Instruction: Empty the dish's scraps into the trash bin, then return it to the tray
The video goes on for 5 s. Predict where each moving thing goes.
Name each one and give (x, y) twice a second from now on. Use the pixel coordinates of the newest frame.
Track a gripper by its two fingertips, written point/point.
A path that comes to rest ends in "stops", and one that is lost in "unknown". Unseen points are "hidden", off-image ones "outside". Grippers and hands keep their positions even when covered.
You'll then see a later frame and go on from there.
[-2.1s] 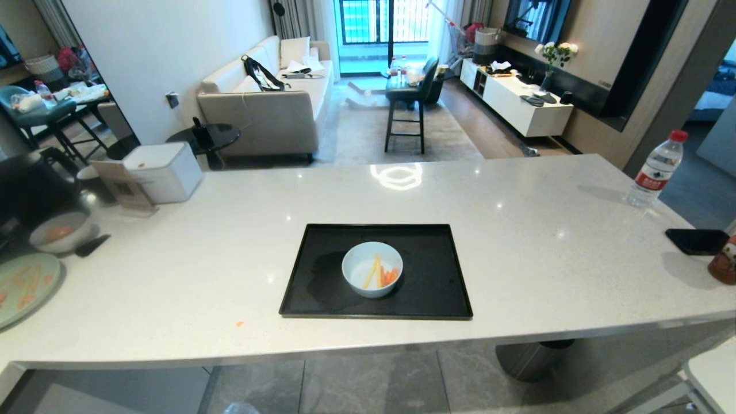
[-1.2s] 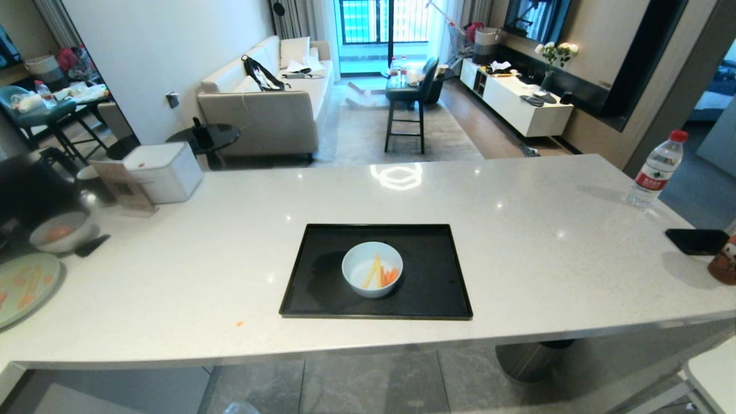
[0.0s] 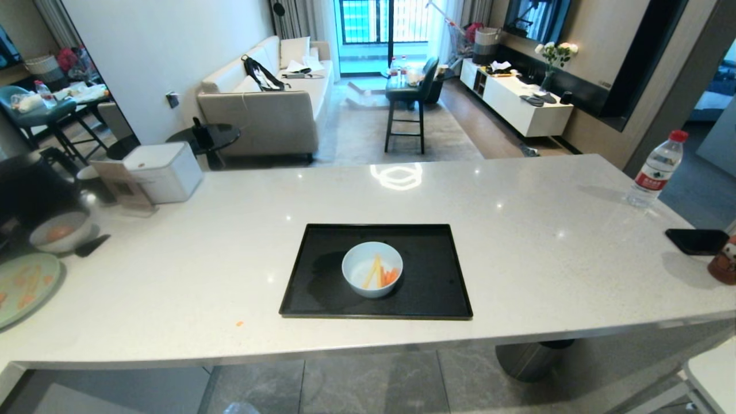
robot's left gripper: outside (44, 273)/(46, 274) (189, 207)/(191, 208) (287, 198)/(289, 199) (320, 202)/(325, 205) (314, 218)/(345, 235) (321, 224)/(358, 248) (322, 229)/(359, 257) (316, 232)/(352, 261) (313, 241)/(348, 271) (320, 246)/(355, 277)

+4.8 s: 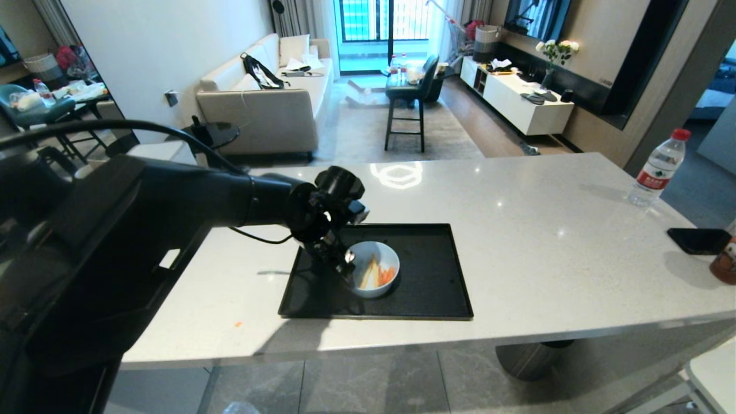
light blue bowl: (369, 269) (369, 269) (369, 269) (365, 270) (362, 272) (352, 272) (338, 278) (290, 290) (238, 303) (185, 315) (156, 349)
carrot and vegetable scraps: (377, 274) (377, 274) (377, 274) (373, 275) (370, 277) (358, 284) (343, 290) (301, 300) (255, 311) (209, 321) hidden
robot's left gripper: (316, 243)/(350, 274) (325, 249)/(359, 281) (331, 256)/(352, 276) (339, 266)/(342, 268) (336, 271)/(338, 273) (328, 259)/(329, 260) (309, 265)/(311, 266) (298, 270)/(300, 270) (244, 265)/(247, 265) (149, 306)/(152, 305) (75, 375)/(79, 374)

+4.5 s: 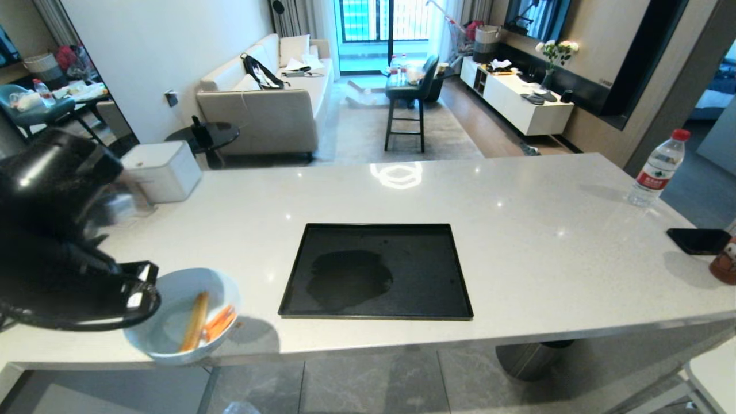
light blue bowl: (182, 316) (155, 351) (127, 386) (106, 413) (104, 413) (100, 413) (99, 413) hidden hidden hidden hidden
robot's left gripper: (141, 312)/(144, 311) (73, 378)/(77, 377) outside outside outside outside outside outside outside outside outside

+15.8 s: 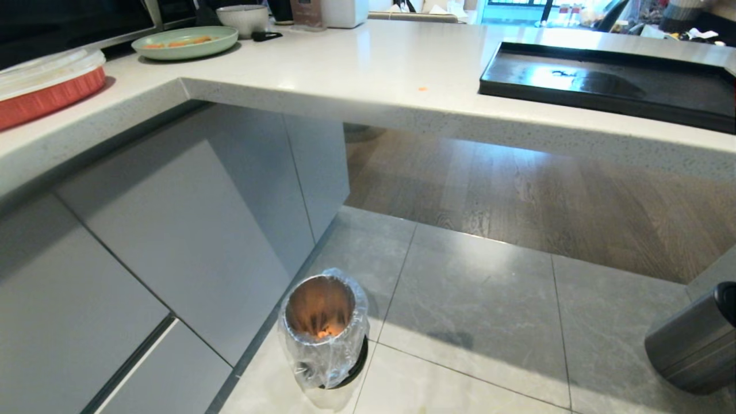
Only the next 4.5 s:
light blue bowl: hidden hidden hidden hidden hidden hidden hidden (149, 408) (178, 382) (226, 333)
carrot and vegetable scraps: hidden hidden hidden hidden hidden hidden hidden (185, 402) (209, 377) (249, 330)
robot's left gripper: outside outside outside outside outside outside outside outside (130, 378)/(133, 378) (189, 320)/(191, 321)

